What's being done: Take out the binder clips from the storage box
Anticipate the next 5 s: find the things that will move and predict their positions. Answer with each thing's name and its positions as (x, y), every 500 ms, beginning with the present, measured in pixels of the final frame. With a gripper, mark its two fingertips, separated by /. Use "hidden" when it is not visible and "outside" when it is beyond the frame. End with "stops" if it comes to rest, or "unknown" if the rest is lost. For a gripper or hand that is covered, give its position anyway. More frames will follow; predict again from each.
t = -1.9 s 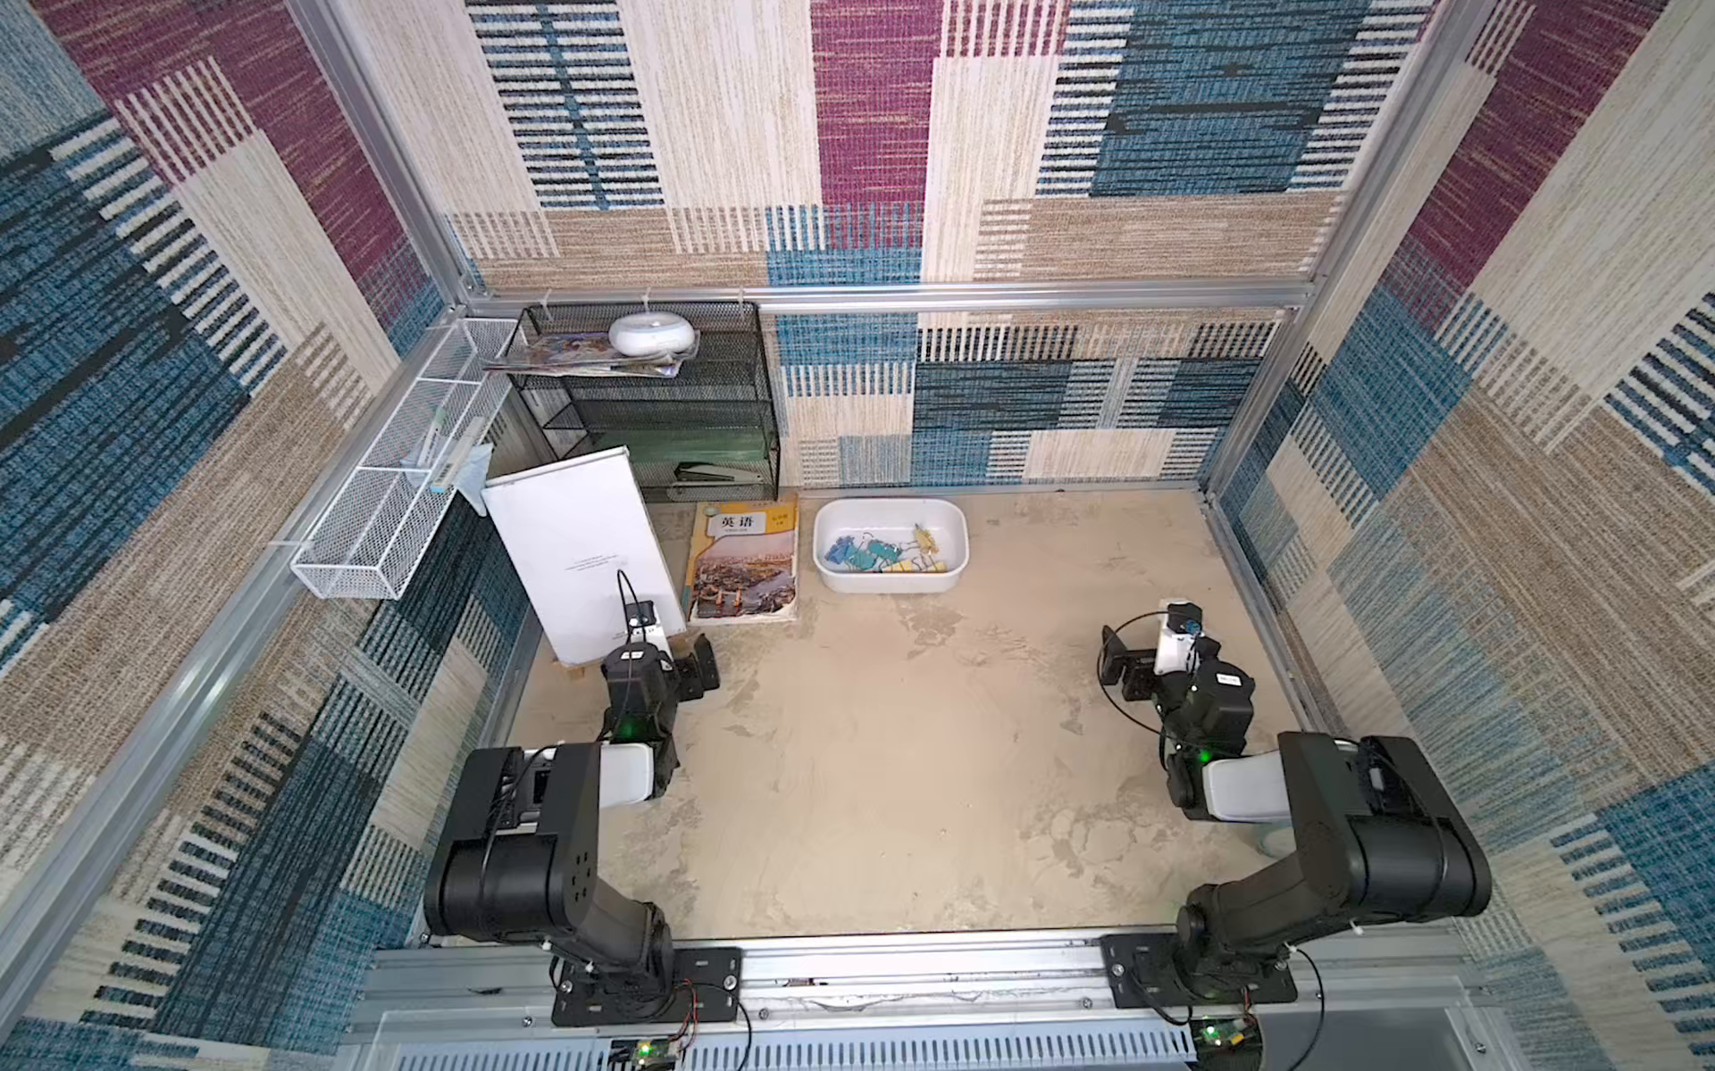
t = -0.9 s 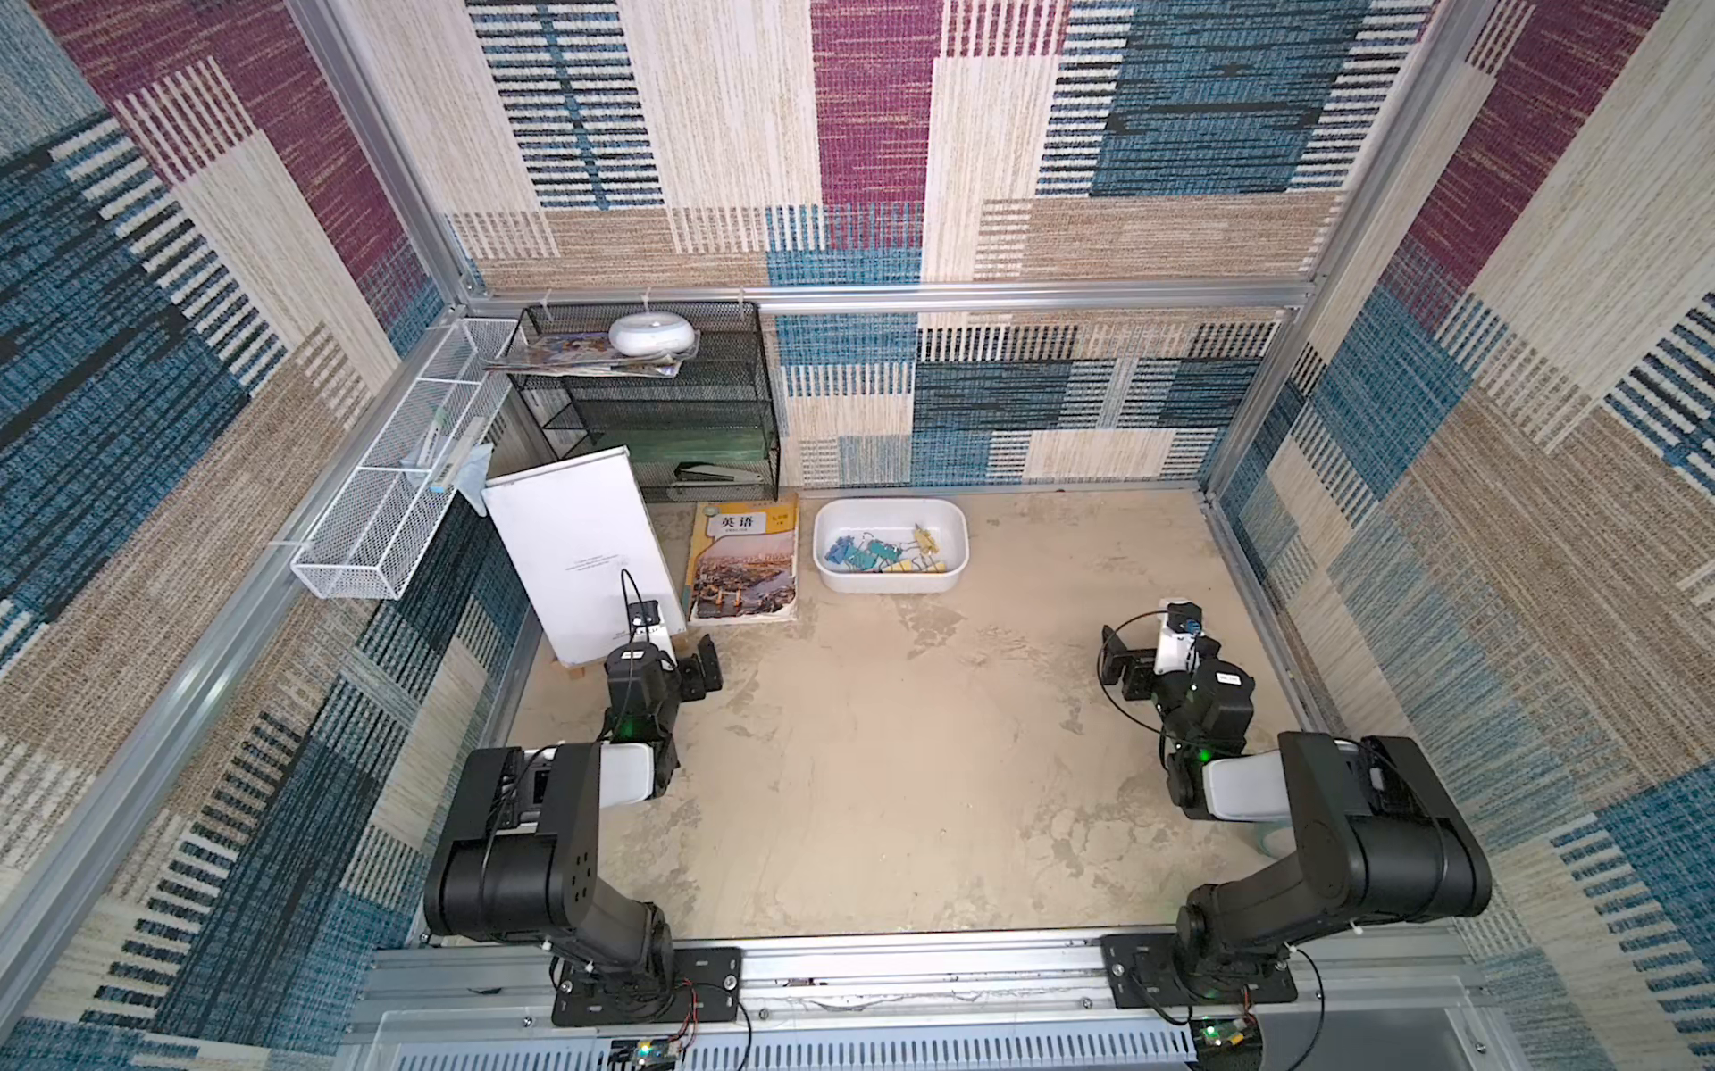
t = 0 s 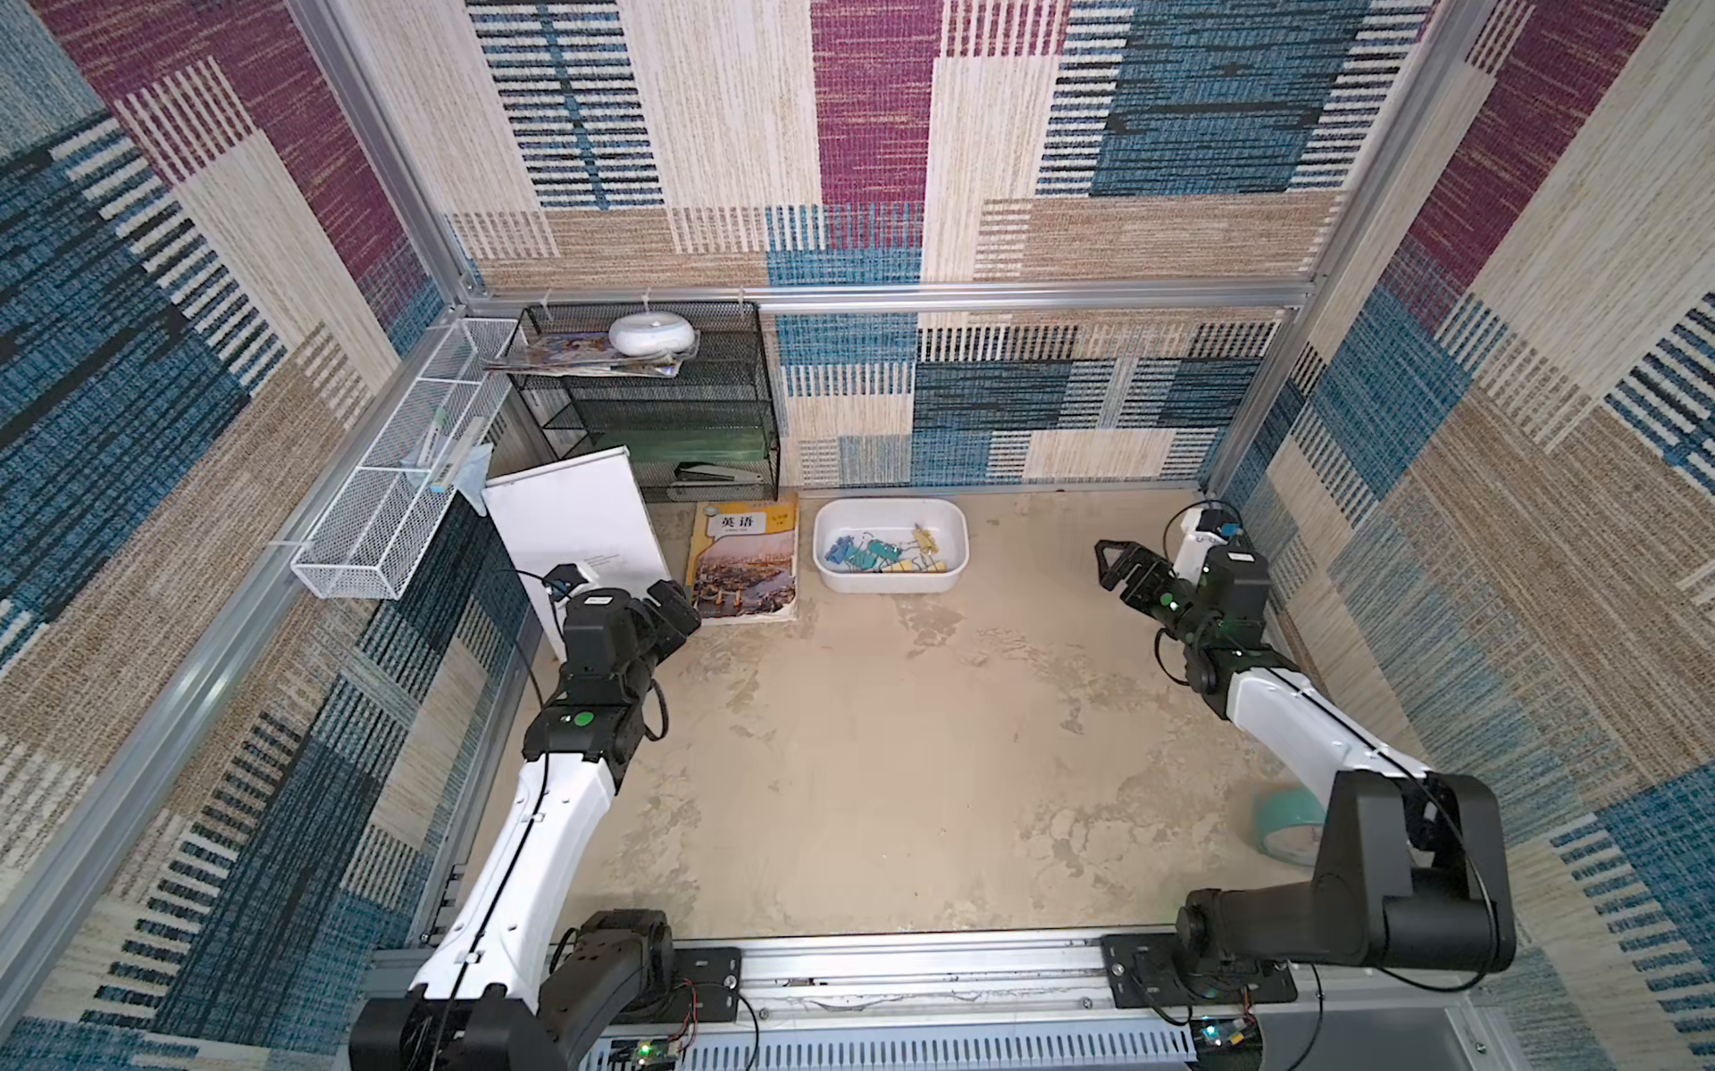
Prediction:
white storage box: (890, 544) (890, 544) (890, 544) (890, 544) (896, 582) (906, 628) stops
yellow binder clip: (925, 538) (925, 538) (925, 538) (925, 538) (931, 575) (943, 620) (946, 629) hidden hidden (946, 629) (948, 631)
pink binder clip: (868, 570) (868, 570) (868, 570) (868, 570) (873, 611) (880, 660) stops
blue binder clip: (841, 549) (841, 549) (841, 549) (841, 549) (846, 583) (853, 628) (855, 637) (855, 637) (855, 637) hidden hidden
yellow binder clip: (900, 565) (900, 565) (900, 565) (900, 565) (905, 606) (912, 654) stops
teal binder clip: (860, 557) (860, 557) (860, 557) (860, 557) (864, 595) (874, 642) stops
teal binder clip: (882, 549) (882, 549) (882, 549) (882, 549) (888, 585) (898, 631) stops
yellow binder clip: (930, 562) (930, 562) (930, 562) (930, 562) (938, 603) (951, 652) stops
robot's left gripper: (626, 629)/(677, 586) (729, 640)/(788, 606) (757, 660)/(817, 631) (755, 661)/(815, 631) (752, 659)/(813, 629) (754, 660)/(815, 630) (758, 658)/(819, 629) (773, 653)/(834, 626) (782, 650)/(845, 624) (803, 634)/(870, 618) (798, 652)/(864, 641)
robot's right gripper: (1100, 543)/(1146, 569) (975, 512)/(1011, 523) (960, 518)/(979, 522) (959, 533)/(964, 534) (967, 569)/(972, 569) (987, 620)/(991, 620) (977, 625)/(997, 626) (949, 605)/(977, 603) (931, 629)/(959, 624) (913, 597)/(939, 590) (931, 616)/(949, 610)

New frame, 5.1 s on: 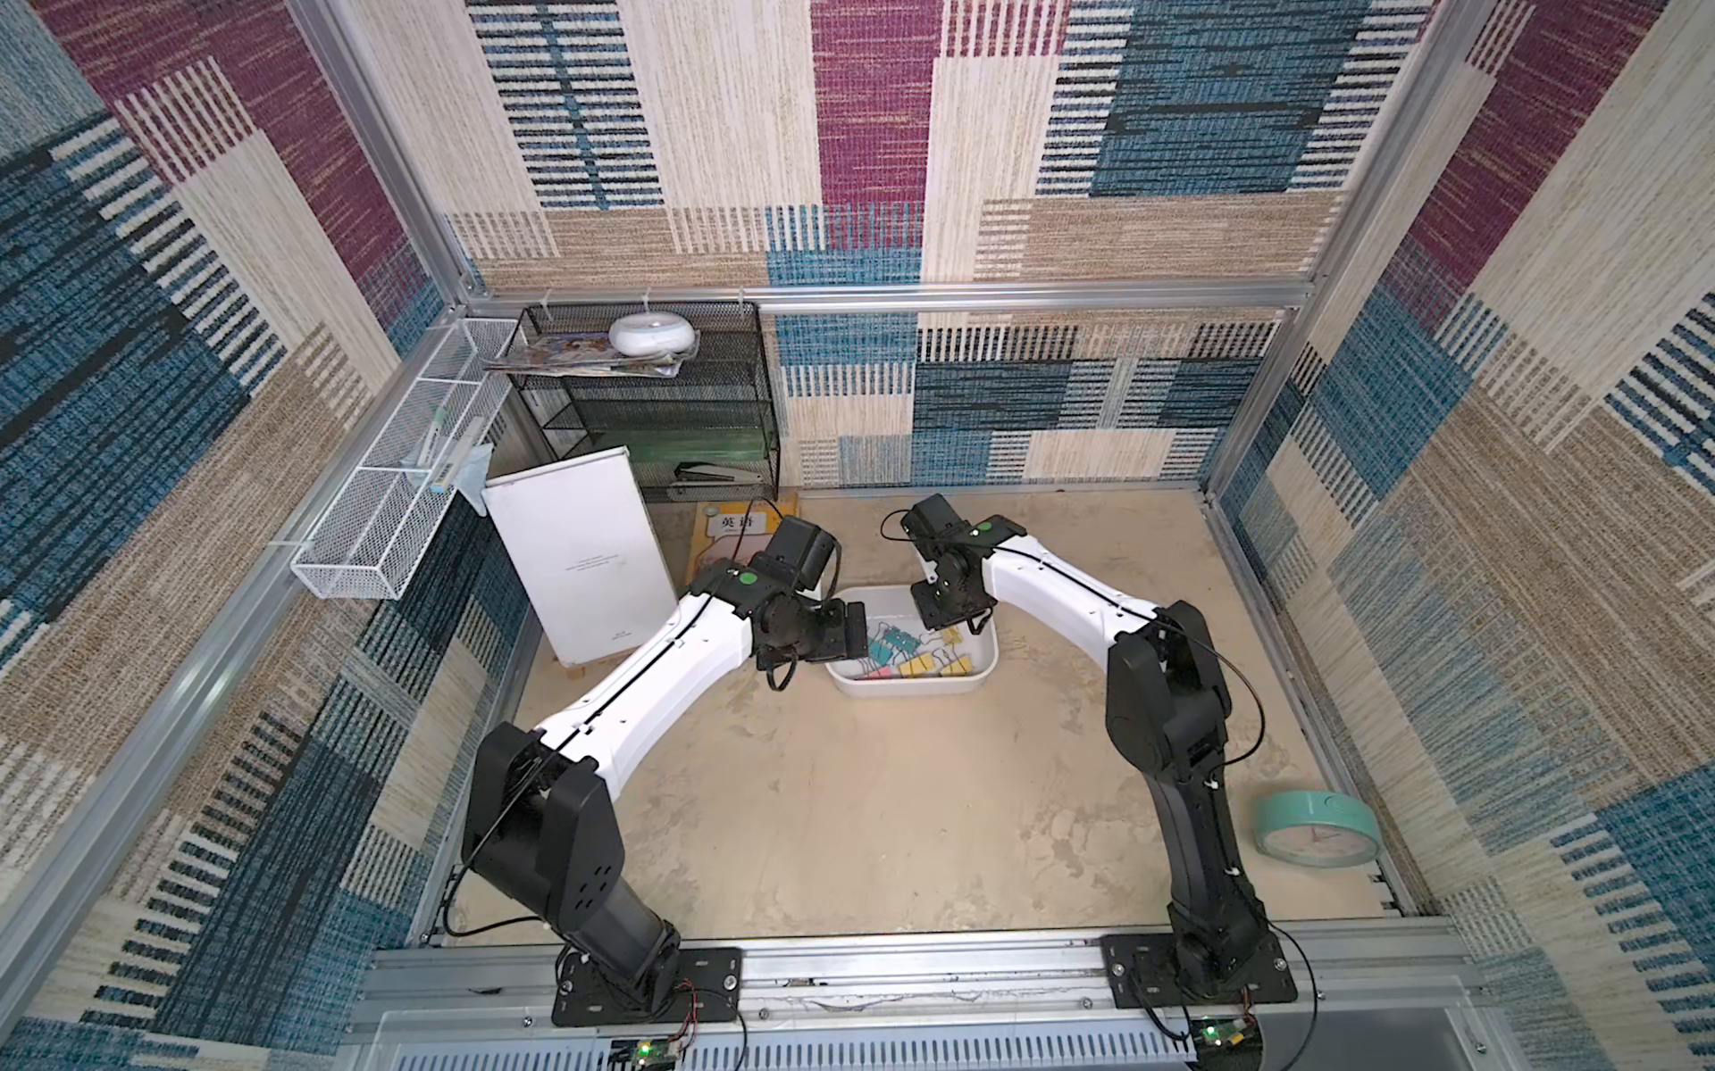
yellow binder clip: (949, 632) (949, 632) (946, 632) hidden hidden hidden (959, 754) stops
robot's left gripper: (798, 653)/(864, 643) (794, 653)/(860, 642) (792, 652)/(858, 642) (791, 651)/(857, 640) (777, 668)/(844, 657) (777, 675)/(843, 663) (818, 672)/(849, 666) (863, 647)/(879, 645) (863, 658)/(880, 659) (863, 661)/(878, 661) (876, 654)/(878, 654)
robot's right gripper: (935, 617)/(952, 611) (927, 623)/(948, 614) (938, 610)/(940, 609) (948, 604)/(950, 603) (956, 698)/(959, 696) (968, 740)/(970, 738) (928, 709)/(961, 685) (948, 664)/(1002, 642) (946, 648)/(1010, 627) stops

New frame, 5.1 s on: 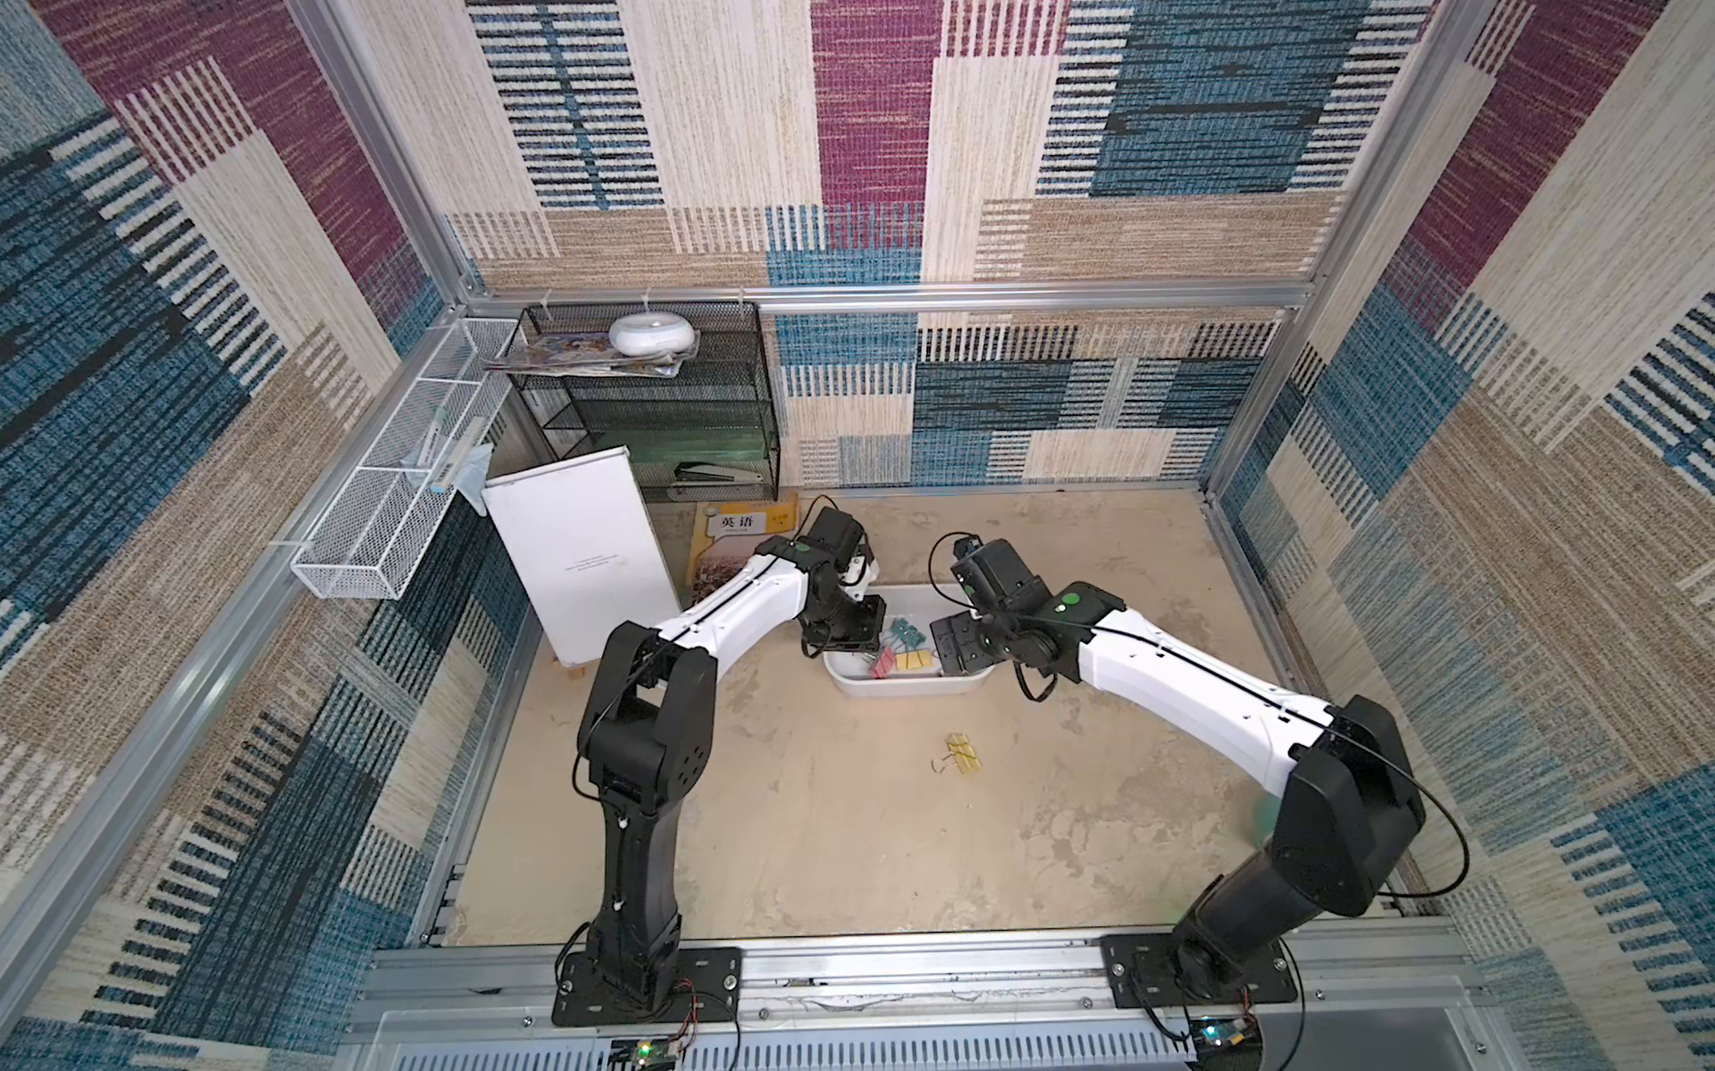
pink binder clip: (884, 661) (881, 673) (881, 705) (886, 760) (903, 758) stops
robot's left gripper: (876, 648)/(878, 648) (879, 634)/(881, 633) (864, 706)/(866, 705) (876, 745)/(878, 745) (896, 744)/(899, 744) (869, 697)/(897, 695) (856, 627)/(877, 626) (851, 623)/(867, 625) (849, 623)/(867, 632) (859, 627)/(876, 636) (861, 631)/(870, 635)

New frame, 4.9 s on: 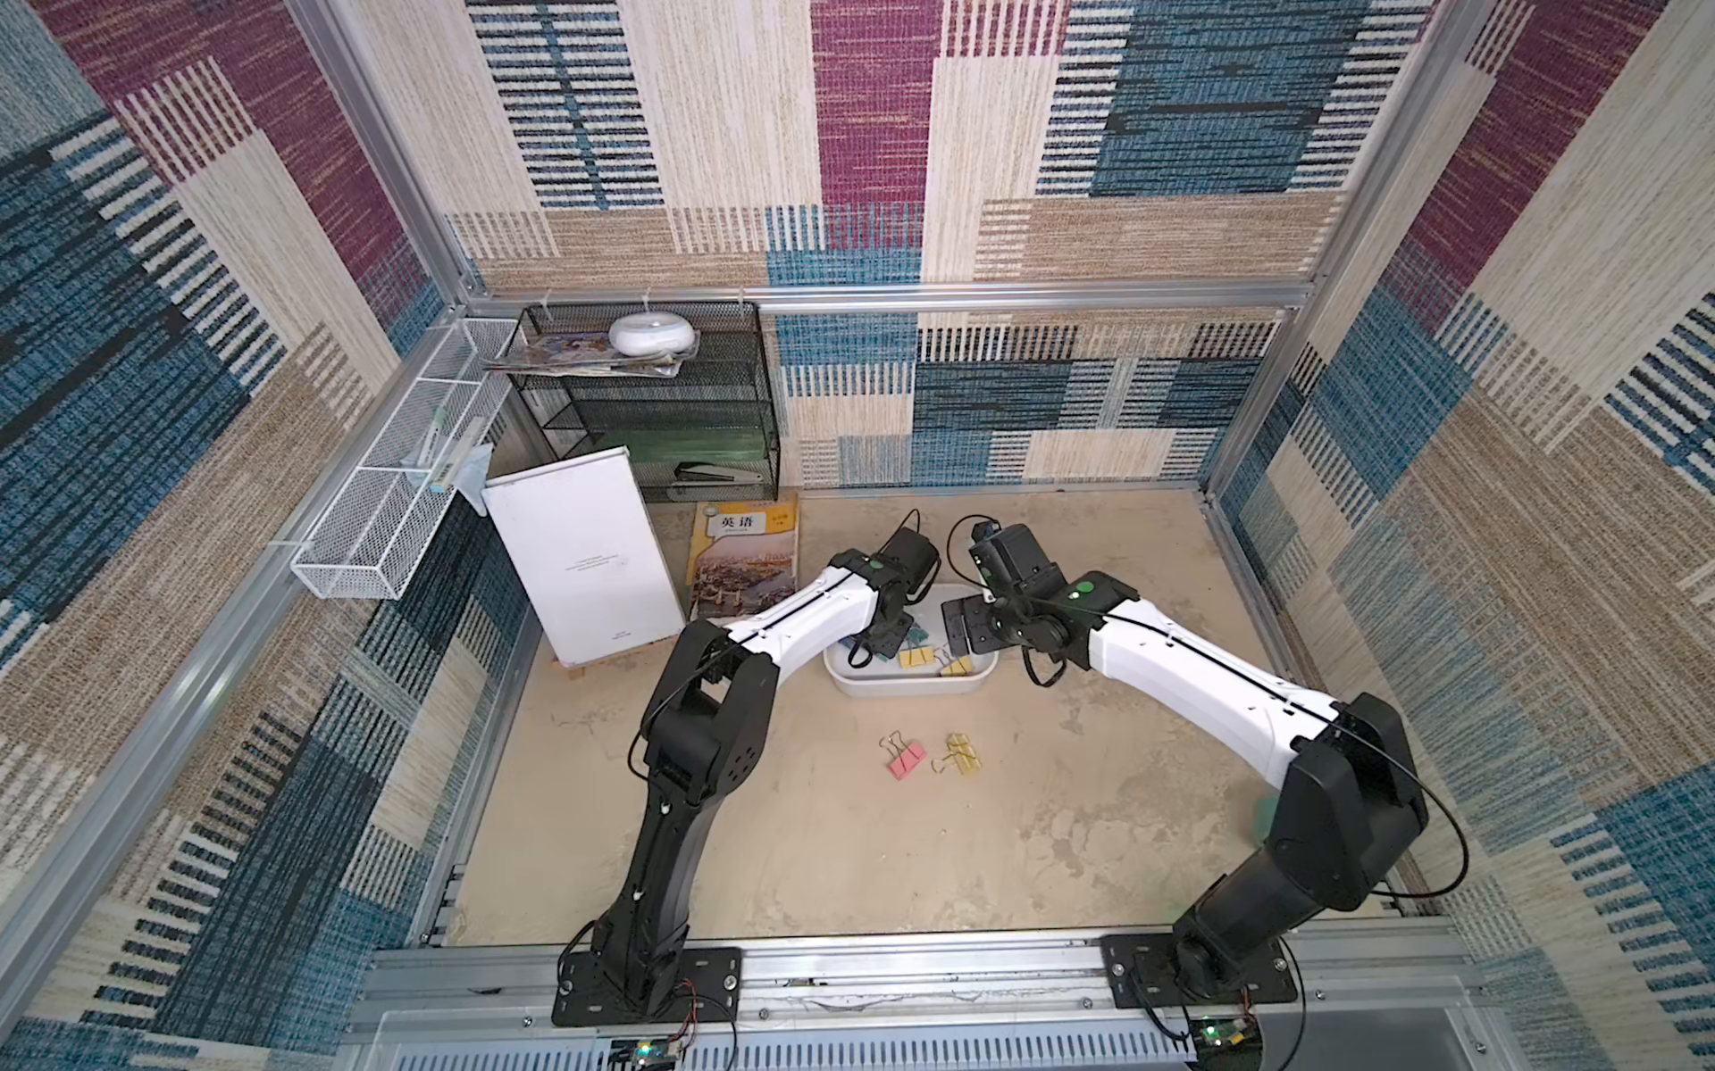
robot's left gripper: (861, 630)/(871, 635) (862, 623)/(864, 624) (862, 606)/(865, 607) (840, 635)/(843, 636) (843, 733)/(845, 735) (842, 757)/(845, 759) (832, 734)/(863, 756) (792, 671)/(837, 684) (766, 650)/(831, 659) stops
robot's right gripper: (952, 625)/(1018, 609) (952, 625)/(1018, 609) (951, 628)/(1016, 612) (947, 634)/(1011, 619) (945, 651)/(1007, 636) (939, 654)/(1000, 641) (931, 648)/(979, 639) (931, 641)/(964, 634) (911, 628)/(936, 625) (907, 636)/(925, 635) (905, 633)/(916, 633)

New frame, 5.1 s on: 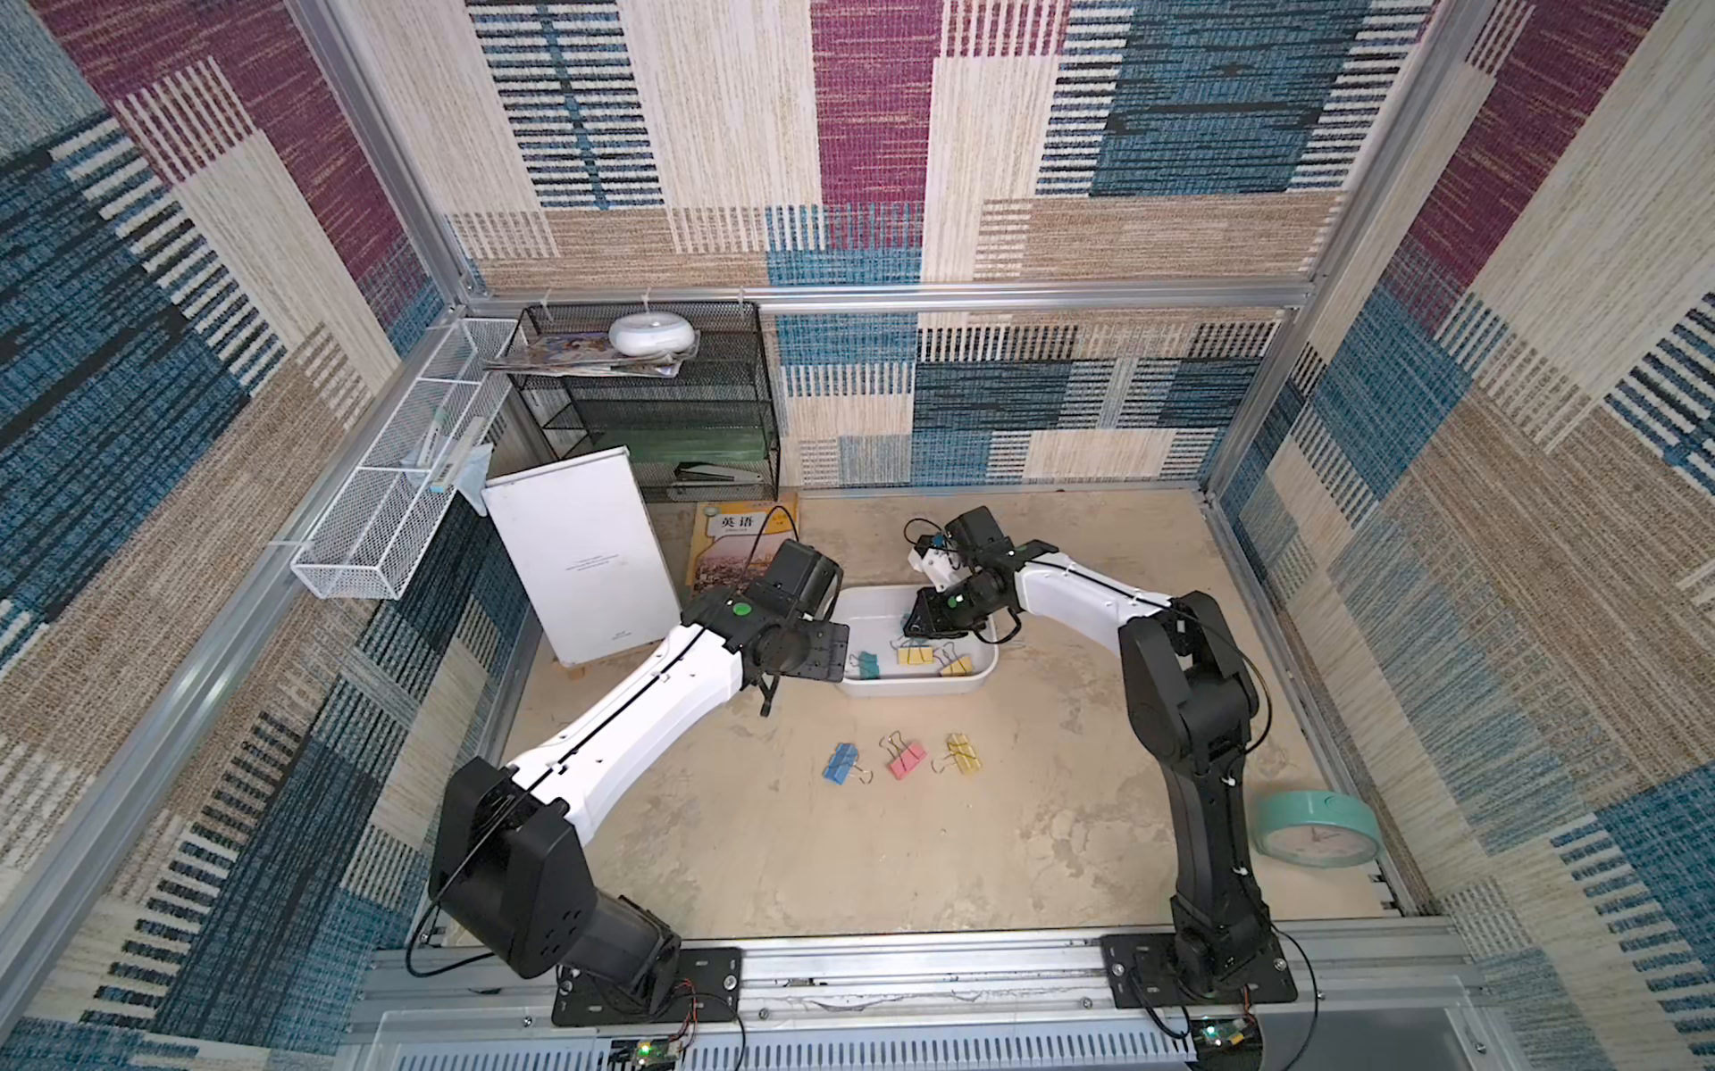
yellow binder clip: (914, 653) (906, 640) (920, 642) (989, 680) (1006, 736) stops
robot's left gripper: (768, 646)/(833, 654) (768, 646)/(833, 654) (768, 647)/(833, 655) (763, 645)/(836, 649) (749, 654)/(822, 649) (755, 653)/(828, 646) (770, 647)/(834, 643) (804, 640)/(839, 638) (837, 649)/(854, 650) (844, 660)/(863, 661) (859, 664)/(864, 663)
robot's right gripper: (905, 632)/(914, 632) (907, 622)/(909, 622) (911, 612)/(912, 612) (988, 662)/(990, 663) (1011, 723)/(1013, 724) (1003, 725)/(1005, 725) (999, 723)/(1020, 726) (983, 666)/(1025, 670) (971, 637)/(1021, 640) stops

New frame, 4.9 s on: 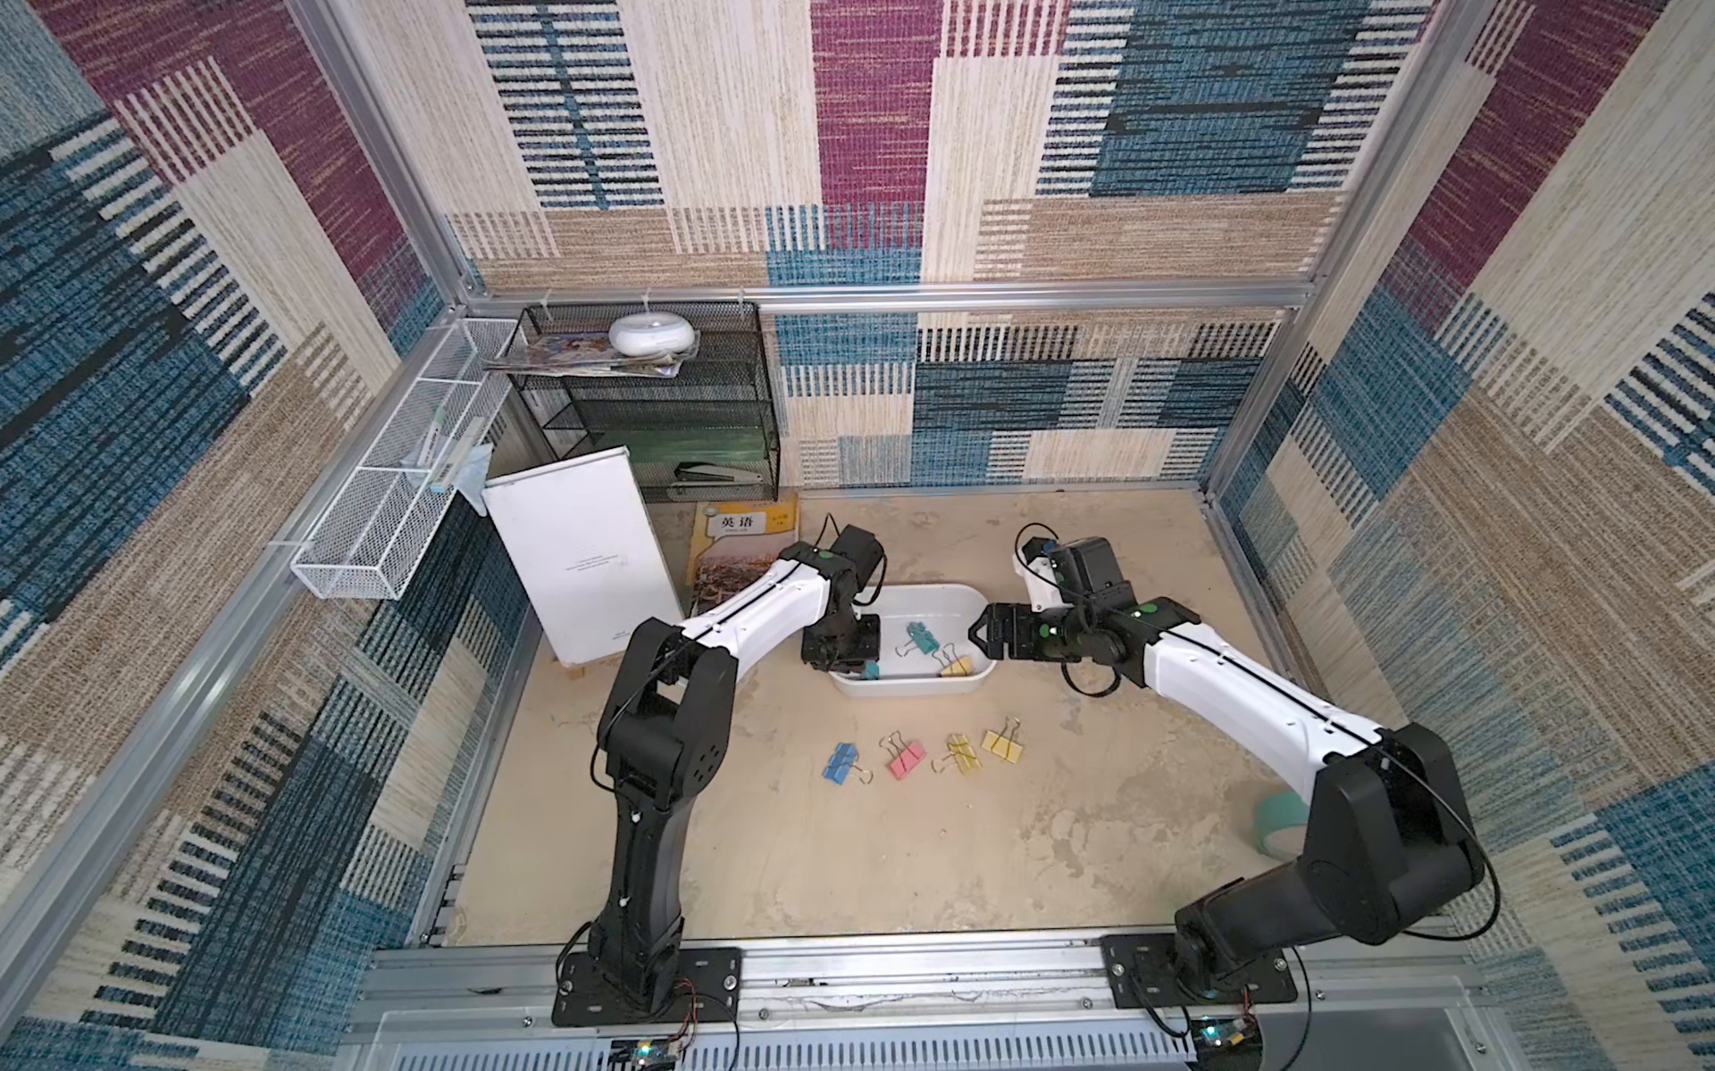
teal binder clip: (868, 664) (849, 651) (810, 675) (794, 732) (796, 755) stops
robot's left gripper: (851, 669)/(861, 669) (849, 643)/(852, 643) (786, 668)/(789, 667) (781, 738)/(784, 737) (792, 758)/(795, 757) (769, 754)/(801, 745) (736, 732)/(804, 714) (735, 723)/(803, 704) (741, 695)/(808, 678) (754, 664)/(820, 646) (764, 659)/(828, 640)
robot's right gripper: (970, 634)/(1022, 636) (969, 634)/(1021, 637) (949, 621)/(998, 623) (936, 614)/(983, 614) (926, 630)/(959, 628) (896, 623)/(923, 614) (900, 629)/(915, 621) (907, 633)/(911, 630) (912, 605)/(915, 604) (978, 612)/(981, 611) (1057, 694)/(1060, 693)

